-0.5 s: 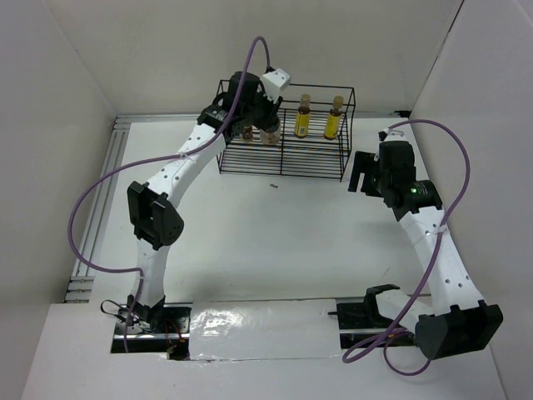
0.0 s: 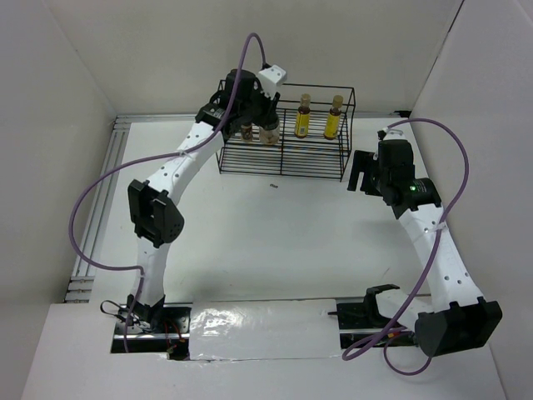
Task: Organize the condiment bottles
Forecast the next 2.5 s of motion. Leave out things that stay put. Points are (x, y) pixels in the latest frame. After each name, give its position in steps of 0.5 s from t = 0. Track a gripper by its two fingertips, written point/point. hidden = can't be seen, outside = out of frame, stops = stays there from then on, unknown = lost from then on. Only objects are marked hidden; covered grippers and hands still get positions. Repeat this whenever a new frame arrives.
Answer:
robot's left gripper: (267, 109)/(275, 115) (264, 106)/(277, 115) (259, 102)/(281, 116) (249, 72)/(274, 90) (132, 126)/(159, 127) (144, 175)/(167, 172)
robot's right gripper: (352, 180)/(379, 184) (351, 180)/(379, 184) (351, 180)/(378, 184) (347, 181)/(377, 186) (388, 180)/(414, 196) (390, 176)/(413, 193)

